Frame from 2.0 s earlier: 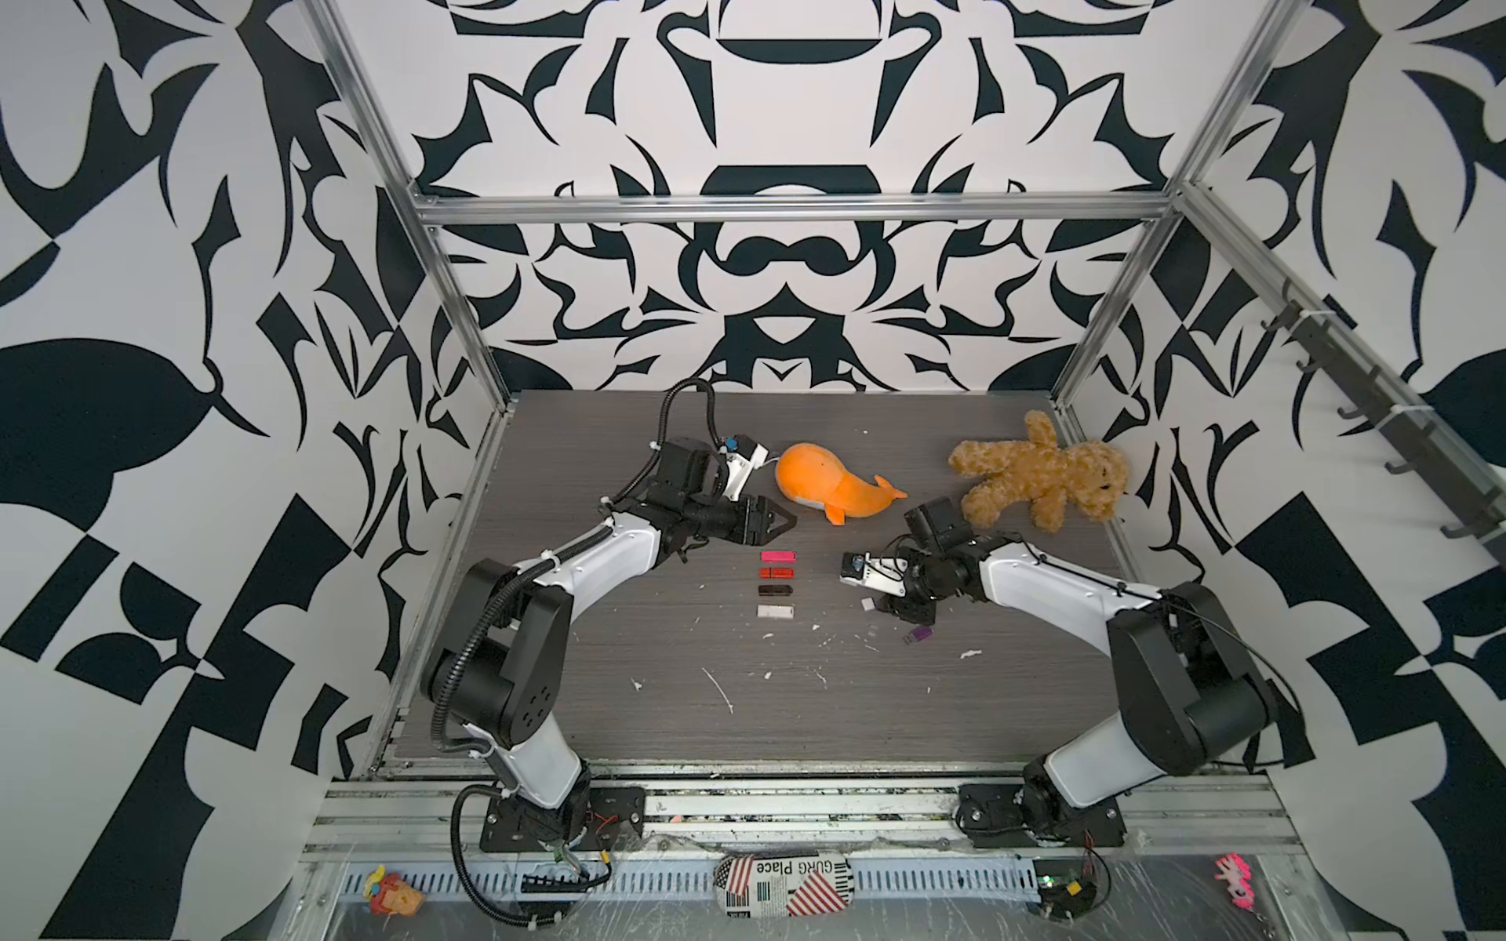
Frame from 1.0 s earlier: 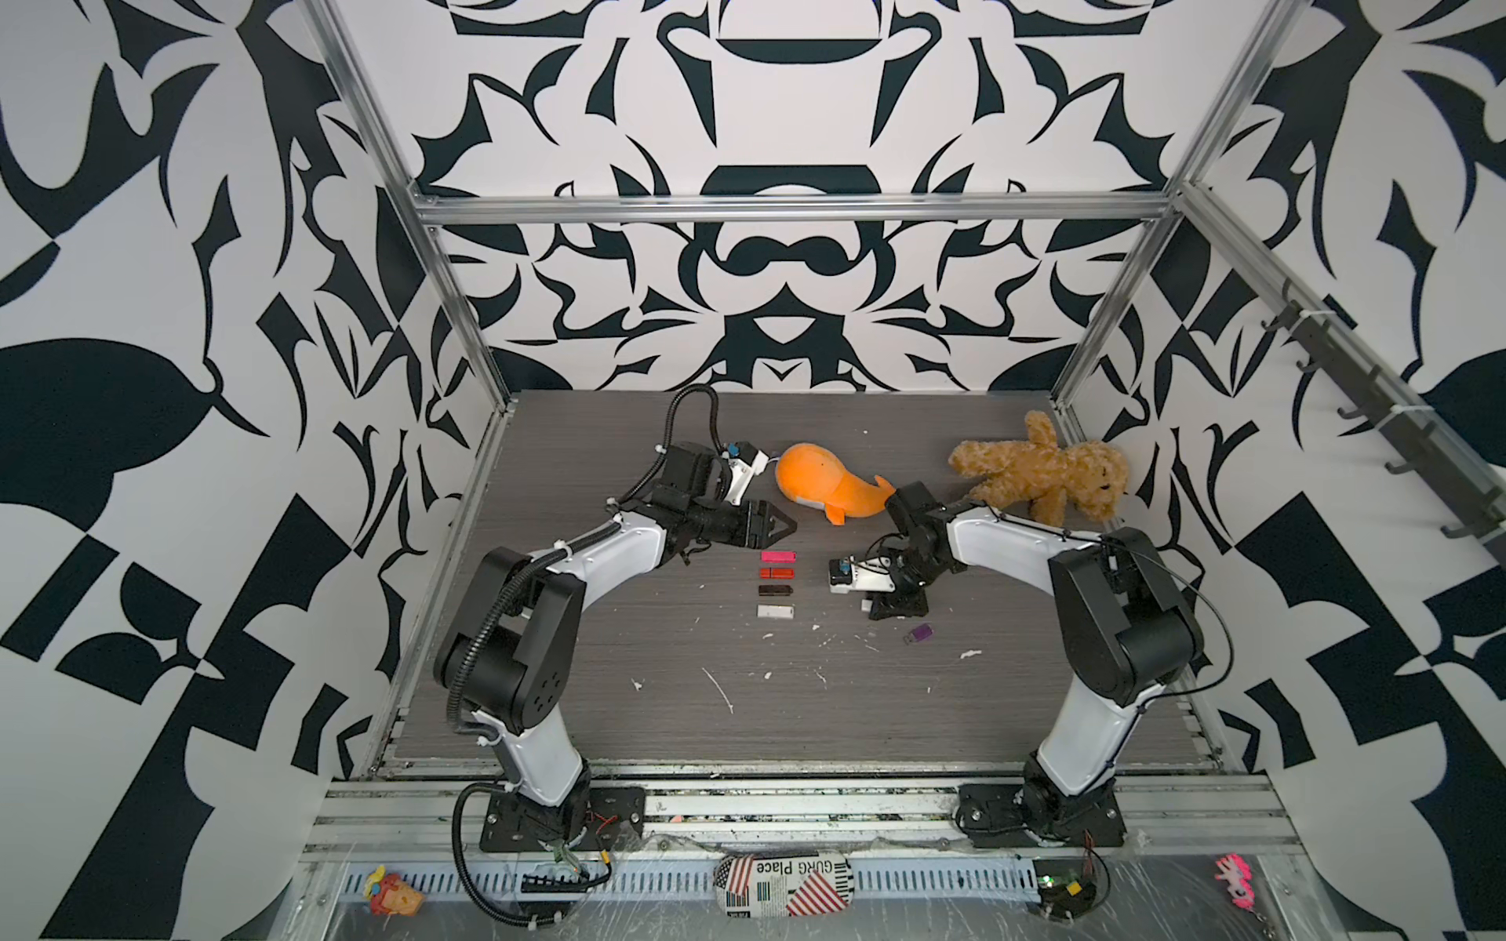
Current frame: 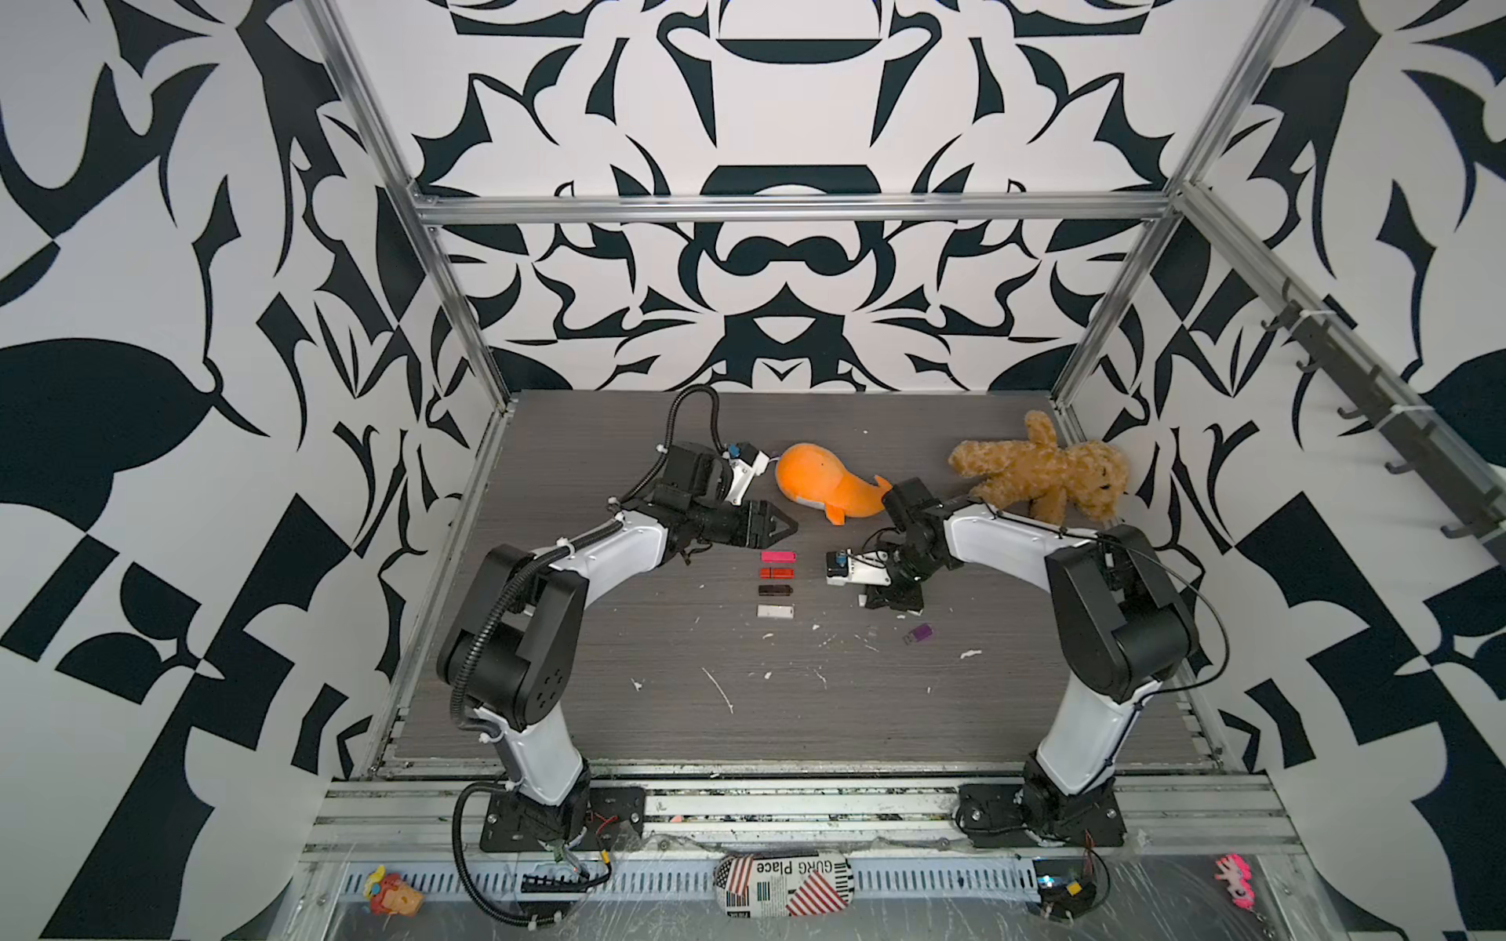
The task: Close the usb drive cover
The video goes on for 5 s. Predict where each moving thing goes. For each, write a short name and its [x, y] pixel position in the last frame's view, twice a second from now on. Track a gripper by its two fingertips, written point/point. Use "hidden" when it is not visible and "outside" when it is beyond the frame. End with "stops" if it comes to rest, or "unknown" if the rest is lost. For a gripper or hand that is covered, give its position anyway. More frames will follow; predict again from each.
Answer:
white USB cap: [861, 600] [847, 562] [819, 555] [811, 551] [805, 543] hidden hidden [805, 538] stops
robot's left gripper: [776, 525]/[796, 528] [786, 526]/[802, 527] [798, 533]/[809, 533] stops
robot's right gripper: [867, 605]/[867, 596] [851, 567]/[852, 558] [823, 560]/[824, 550] [815, 557]/[817, 548] [808, 546]/[811, 537] [806, 541]/[809, 532] [804, 543]/[807, 534] [826, 556]/[831, 534] [893, 589]/[900, 569] [900, 612]/[907, 593] [904, 606]/[908, 594]

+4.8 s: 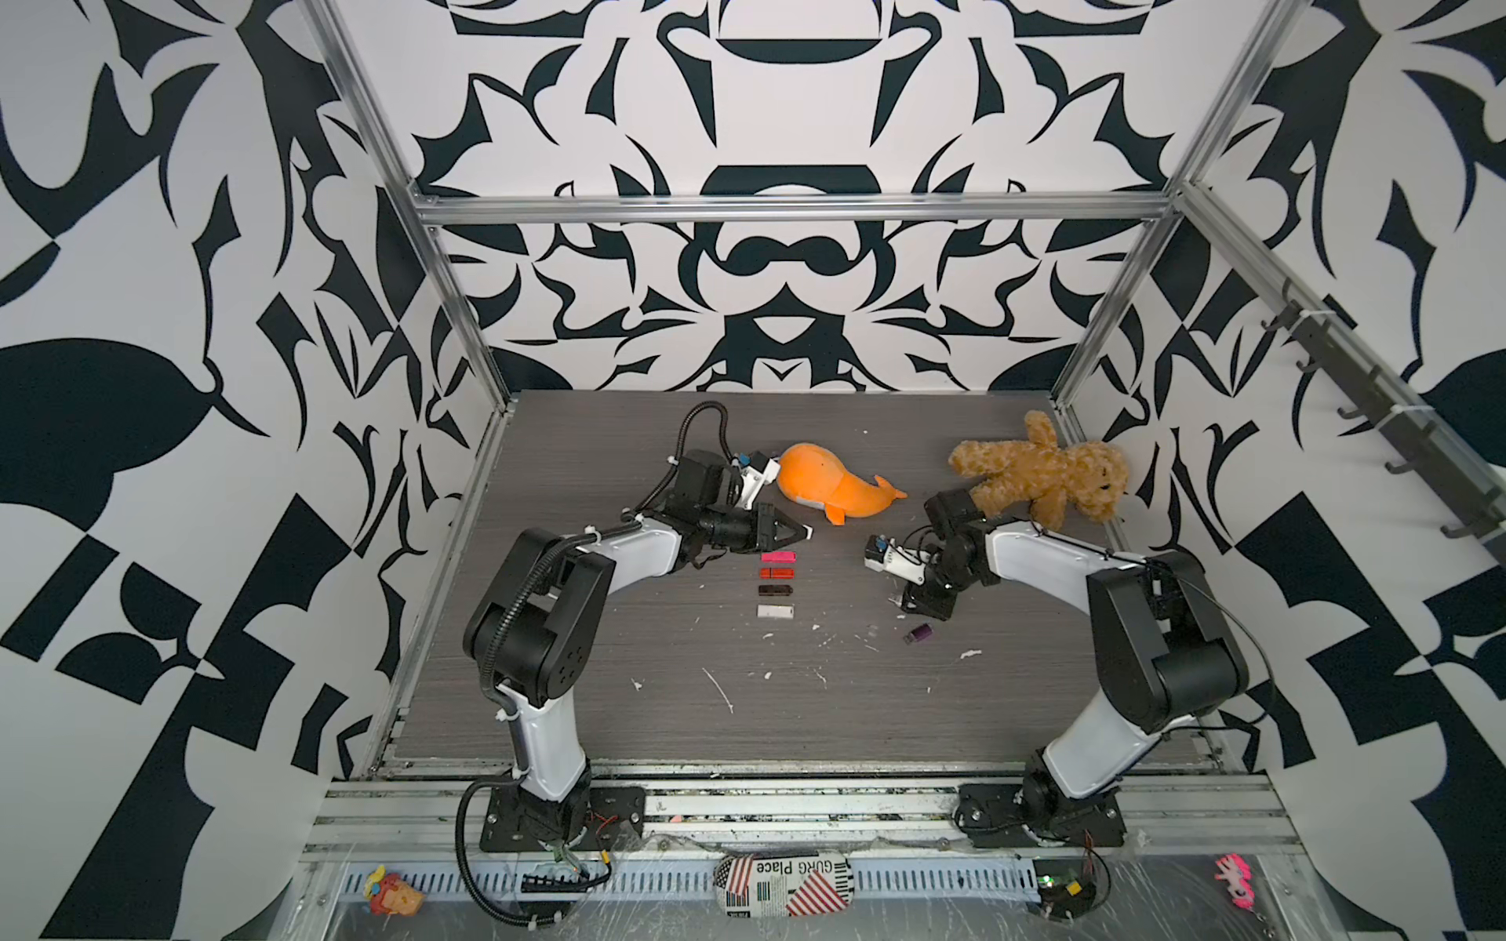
white USB drive: [908, 605] [908, 605] [875, 567] [847, 555] [833, 545] [826, 540] [822, 539] hidden hidden hidden [817, 534]
robot's right gripper: [903, 609]/[909, 592] [904, 604]/[907, 595] [873, 572]/[876, 563] [831, 560]/[835, 551] [829, 547]/[833, 538] [827, 542]/[831, 533] [821, 544]/[825, 535] [818, 546]/[821, 536] [815, 543]/[819, 534] stops

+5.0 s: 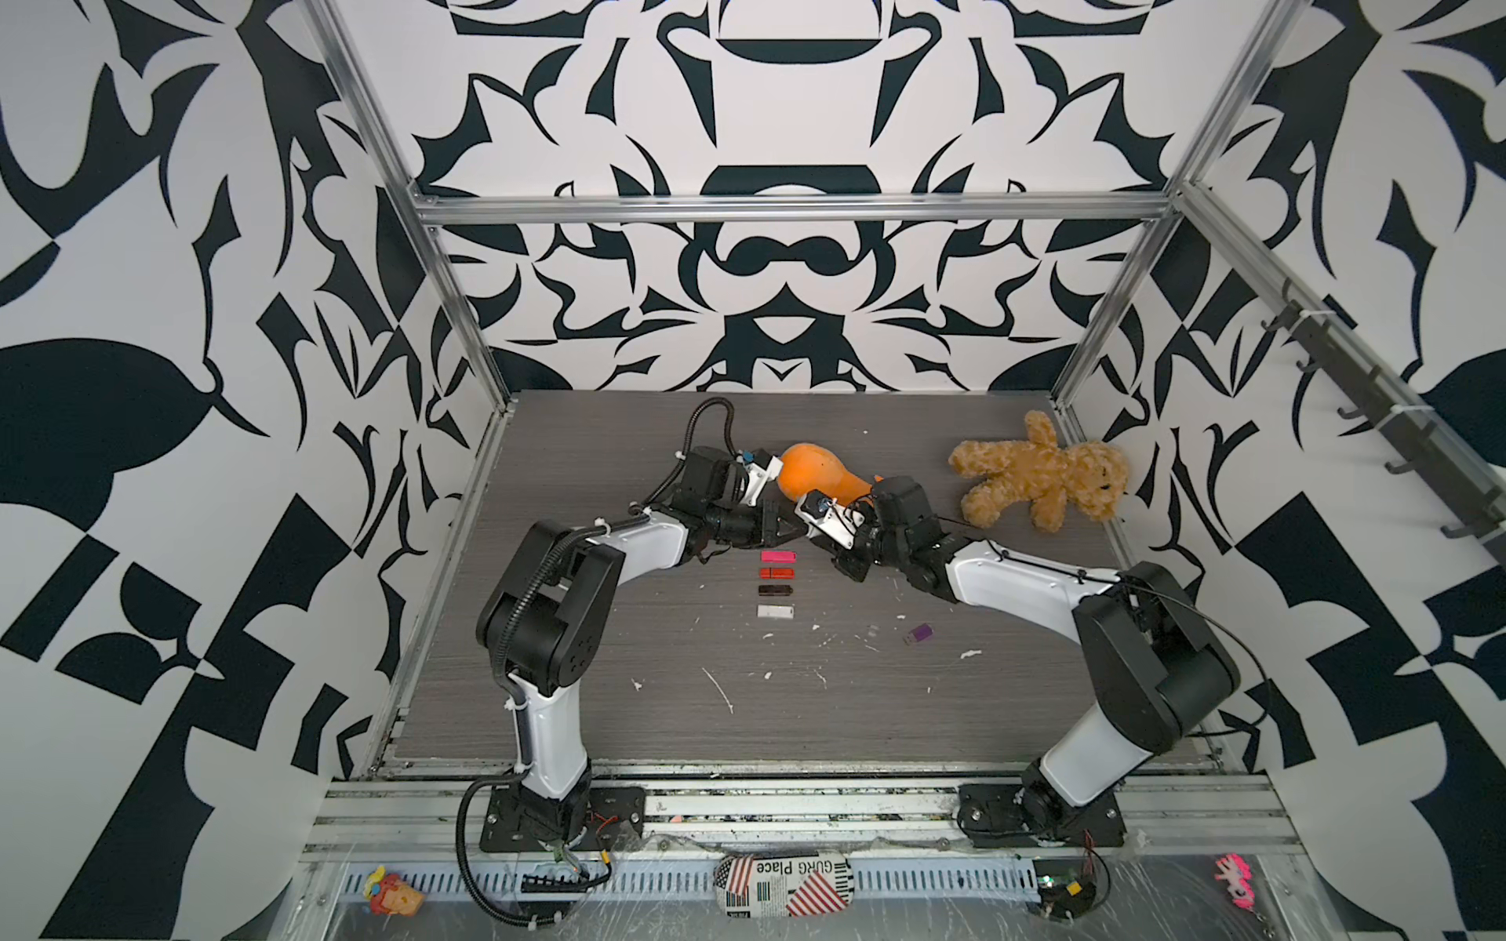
robot's right gripper: [809, 538]/[813, 529] [808, 537]/[812, 528] [803, 540]/[806, 531] [796, 539]/[805, 515] [820, 567]/[831, 538] [816, 559]/[827, 536] [811, 551]/[815, 542] [808, 548]/[812, 540] stops

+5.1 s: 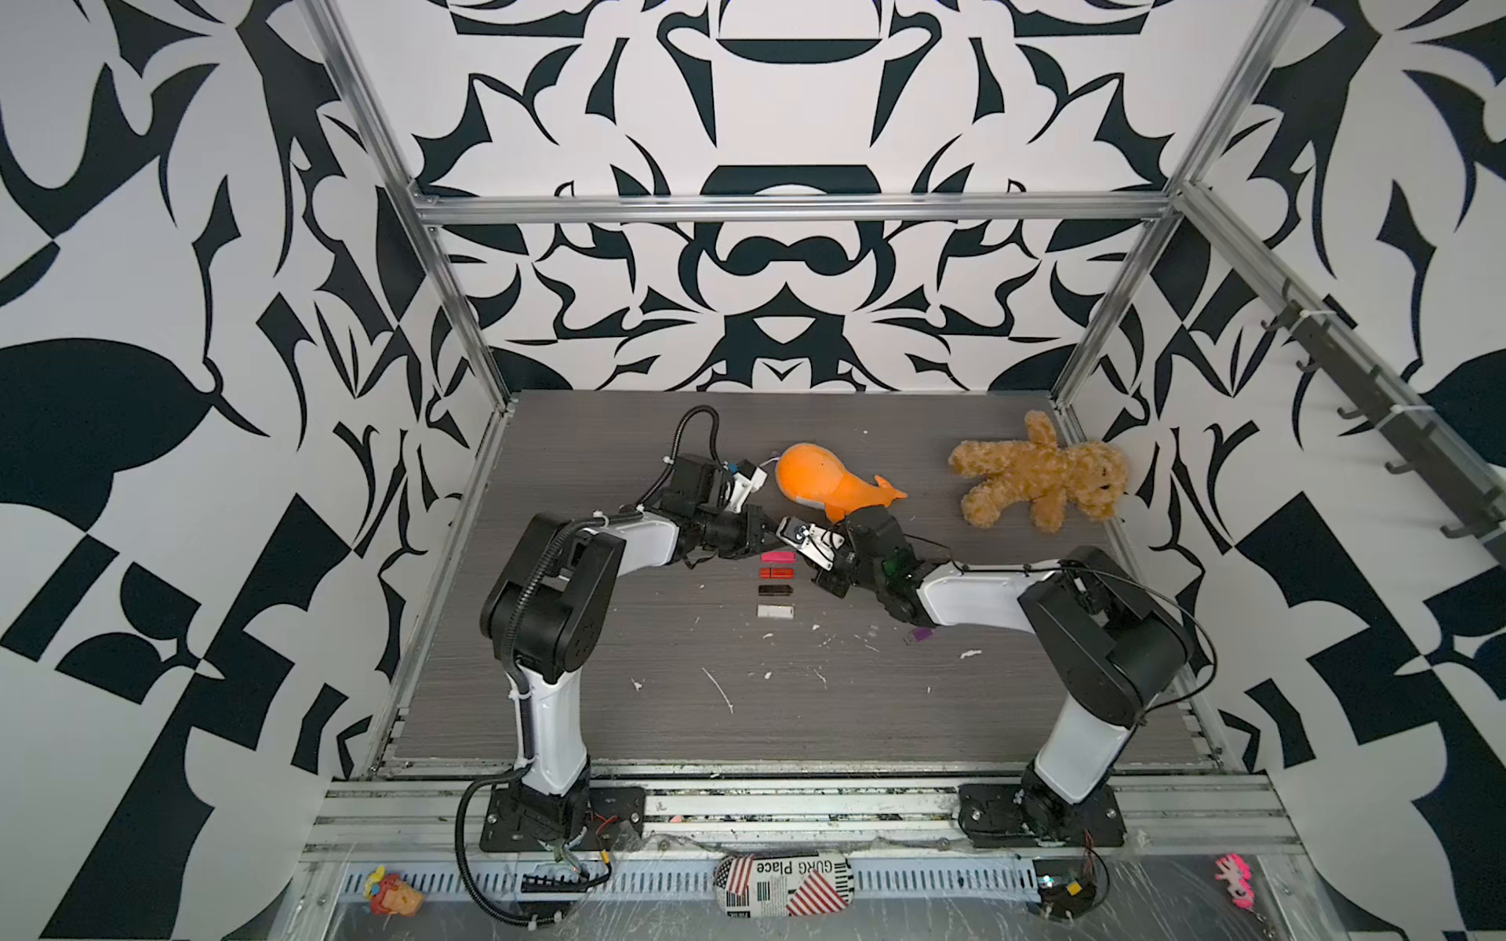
robot's left gripper: [793, 543]/[795, 542] [789, 553]/[791, 552] [779, 540]/[781, 539] [754, 513]/[765, 508] [728, 514]/[742, 506] [726, 516]/[741, 509] [725, 518]/[739, 510] [724, 518]/[739, 510] [723, 520]/[738, 513] [734, 524]/[749, 519] [771, 520]/[787, 521]
robot's right gripper: [796, 549]/[800, 541] [790, 556]/[793, 548] [785, 545]/[788, 536] [760, 505]/[761, 496] [772, 516]/[773, 508] [786, 538]/[787, 530] [781, 539]/[782, 531] [780, 541]/[780, 527] [776, 538]/[778, 520] [818, 512]/[821, 491] [882, 634]/[887, 614]

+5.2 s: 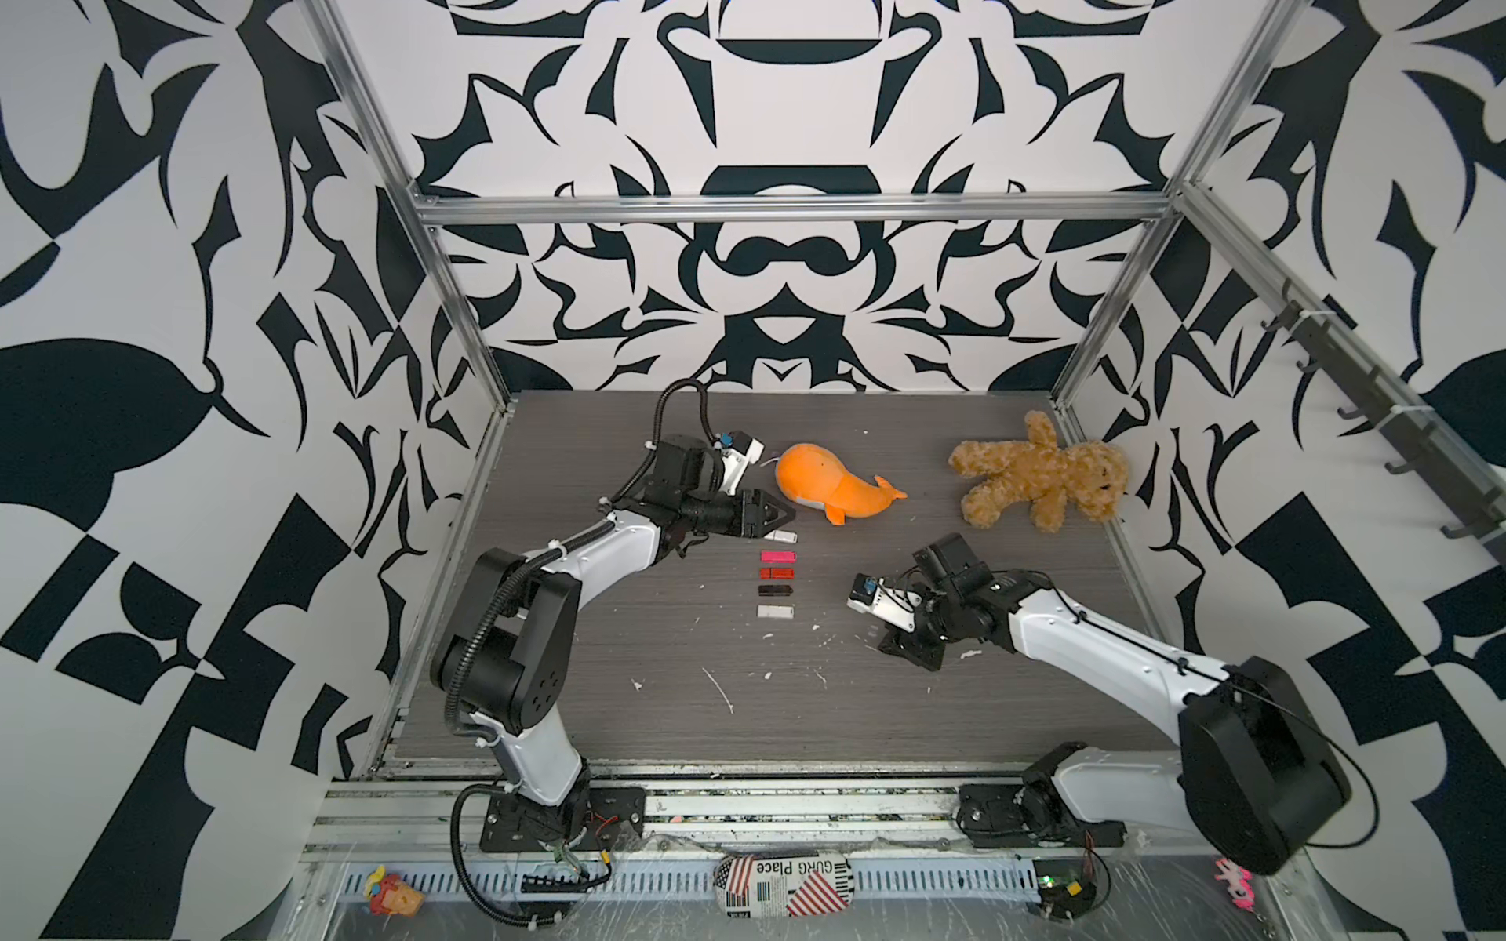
translucent USB cap: [871, 642] [871, 642] [871, 642] [871, 642] [861, 629] [849, 615] [839, 602] [826, 583] [818, 574] stops
robot's left gripper: [778, 513]/[794, 514] [777, 512]/[794, 514] [777, 512]/[794, 514] [777, 512]/[794, 514] [787, 531]/[801, 530] [798, 548]/[811, 546] [803, 555]/[815, 552] [808, 568]/[817, 565] stops
robot's right gripper: [880, 647]/[886, 627] [877, 649]/[884, 629] [871, 639]/[877, 621] [871, 635]/[874, 625] [861, 611]/[864, 602] [848, 617]/[849, 607] [839, 604]/[840, 594] [825, 580]/[827, 569] [819, 575]/[822, 564] stops

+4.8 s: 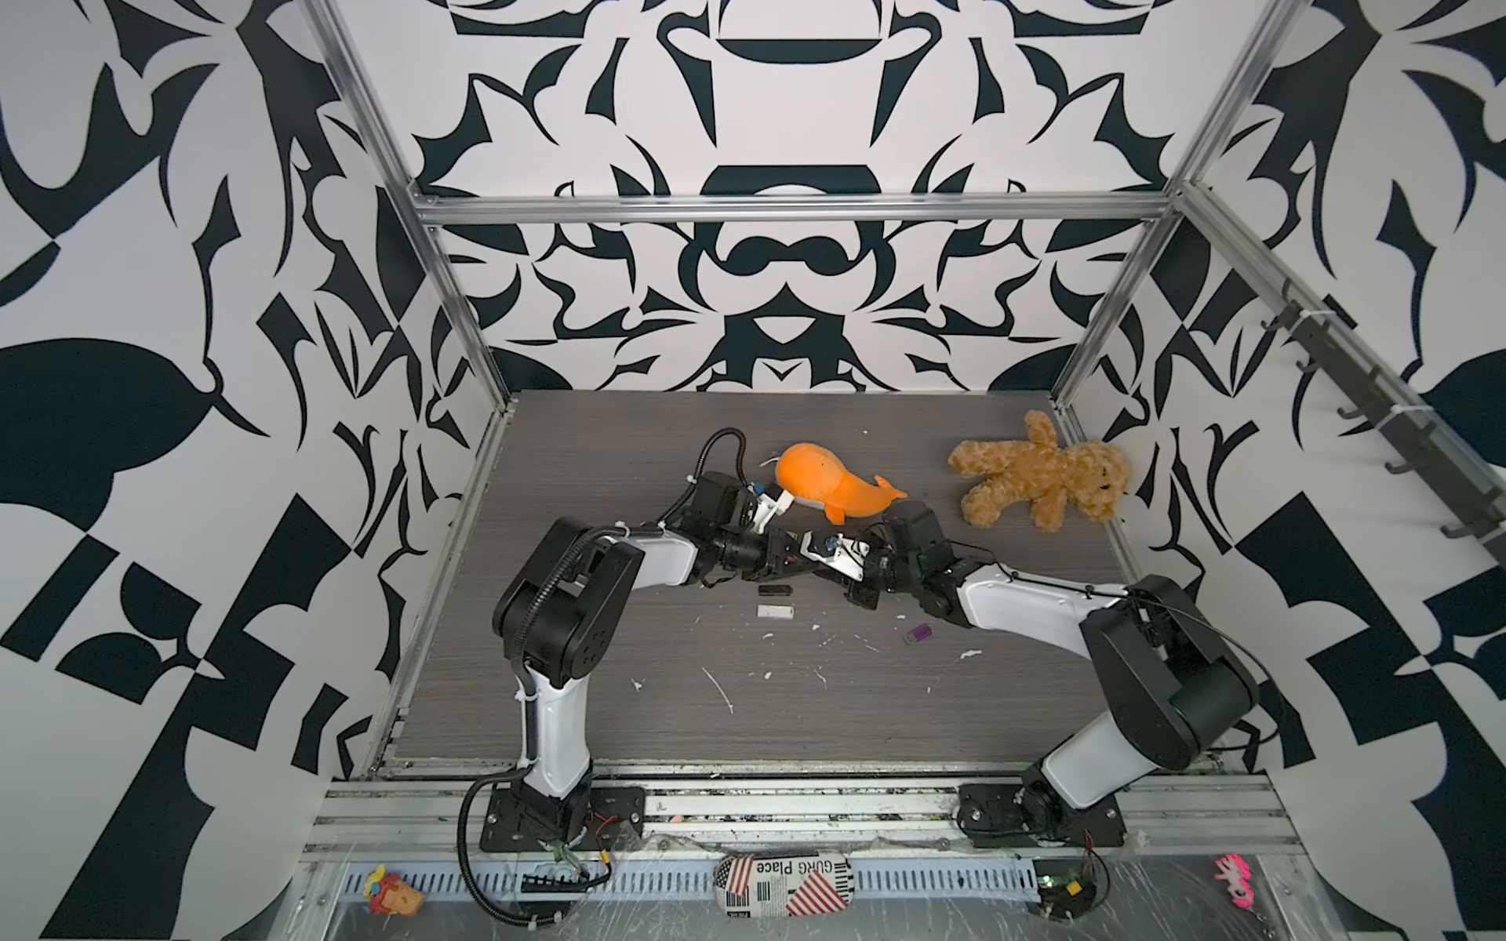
robot's right gripper: [814, 572]/[817, 560] [812, 572]/[815, 559] [833, 584]/[838, 553] [900, 617]/[899, 585] [917, 641]/[912, 613] [922, 640]/[917, 616] [917, 633]/[916, 623] [907, 626]/[906, 617] [860, 585]/[862, 576] [829, 583]/[833, 574] [823, 568]/[826, 561]

